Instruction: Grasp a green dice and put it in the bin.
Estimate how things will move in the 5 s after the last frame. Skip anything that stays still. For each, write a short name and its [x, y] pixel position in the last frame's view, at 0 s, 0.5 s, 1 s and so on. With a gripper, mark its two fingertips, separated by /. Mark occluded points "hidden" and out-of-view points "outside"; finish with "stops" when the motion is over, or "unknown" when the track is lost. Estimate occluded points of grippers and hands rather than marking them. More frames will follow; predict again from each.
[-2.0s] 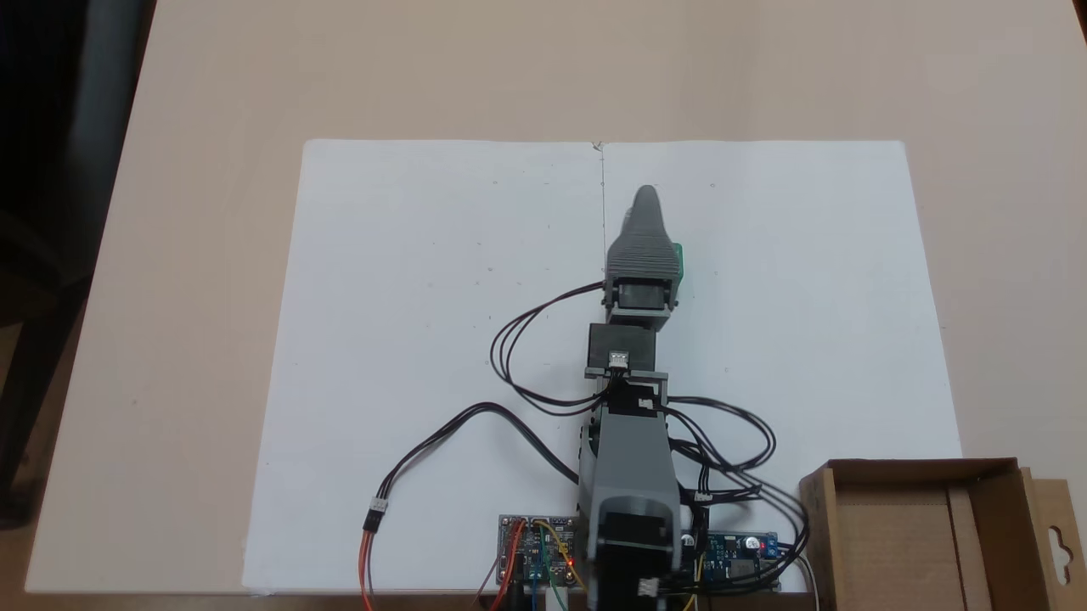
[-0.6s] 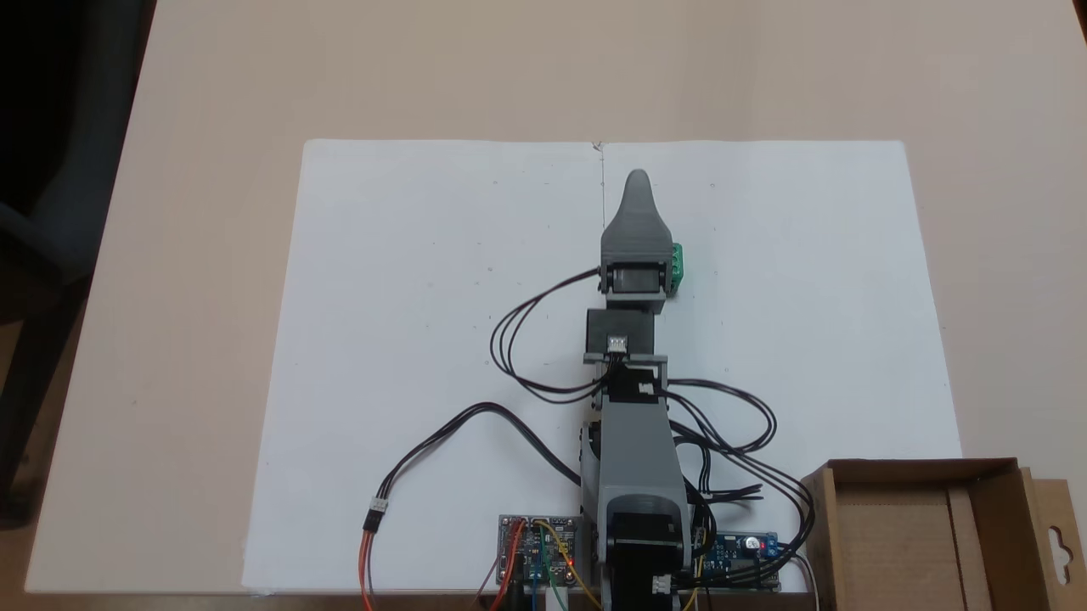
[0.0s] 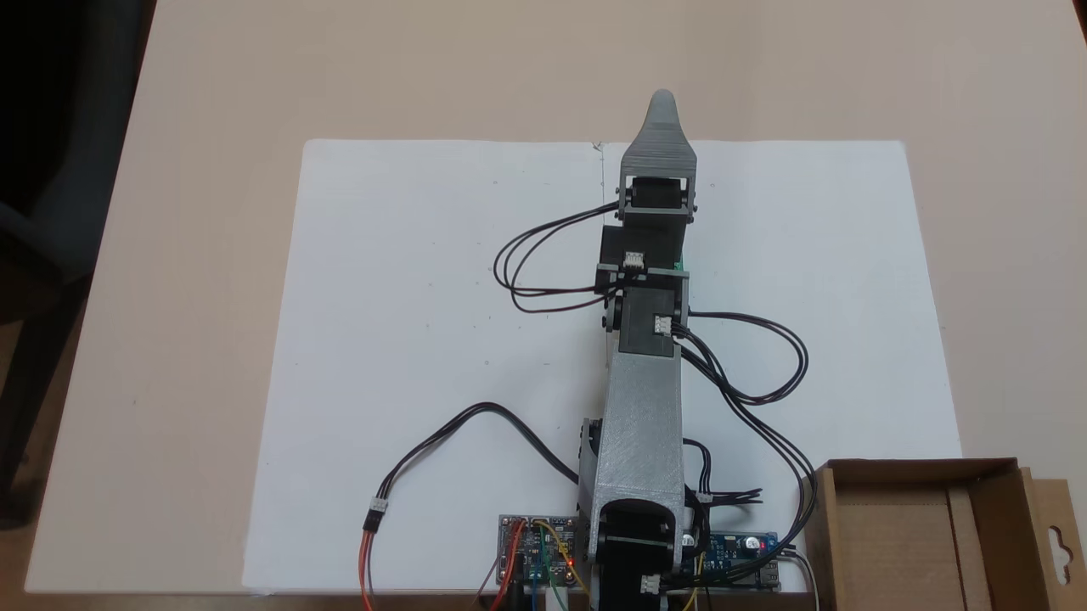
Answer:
gripper: [676, 48]/[660, 86] [666, 63]/[650, 126] [651, 120]/[640, 188] [675, 144]/[660, 206] [707, 156]/[678, 212] [707, 159]/[678, 212] [698, 158]/[672, 209] [700, 151]/[673, 203] [696, 163]/[670, 214] [693, 169]/[668, 219] [686, 188]/[664, 231]

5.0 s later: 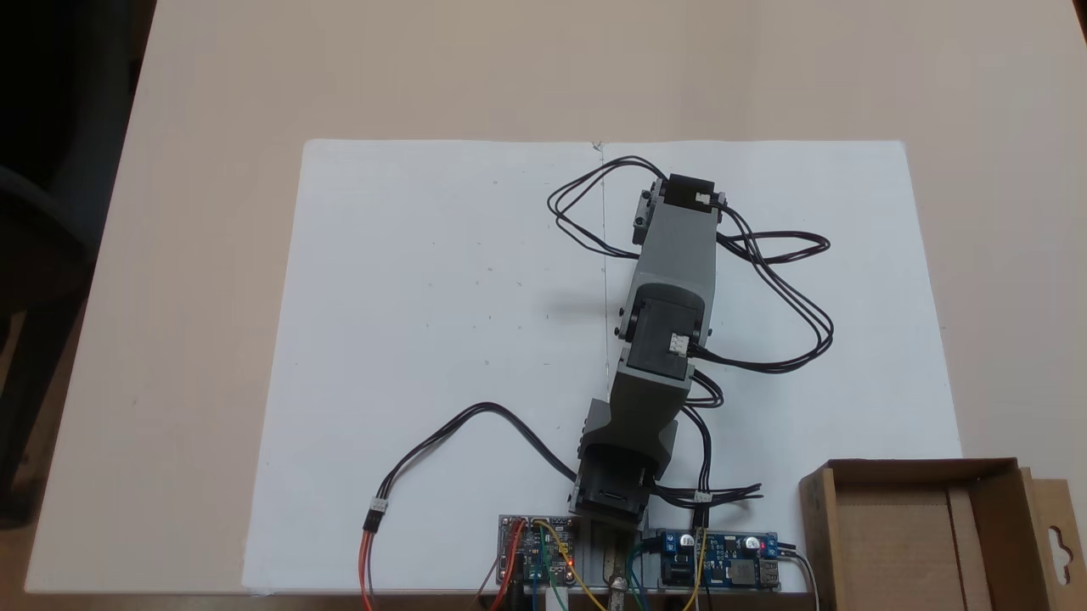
green dice: hidden hidden hidden hidden hidden hidden [864, 499] [861, 524] stops
gripper: [686, 188]/[664, 231] [681, 205]/[668, 230] [701, 143]/[689, 170] [798, 116]/[778, 145] [1042, 310]/[998, 318] outside/[1074, 533] [1059, 532]/[1016, 514] [1061, 532]/[995, 504] outside/[1077, 347] [946, 44]/[894, 106] outside/[635, 43]

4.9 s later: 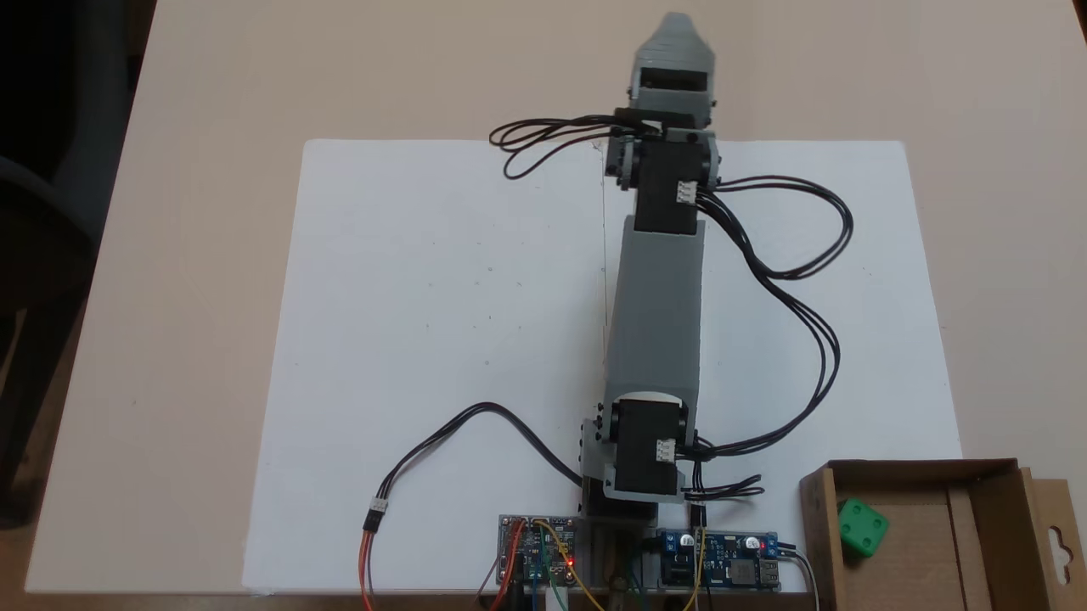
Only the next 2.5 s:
gripper: outside/[657, 24] [630, 89]/[622, 146] [630, 122]/[621, 168] [631, 182]/[621, 220] [636, 186]/[625, 209] unknown

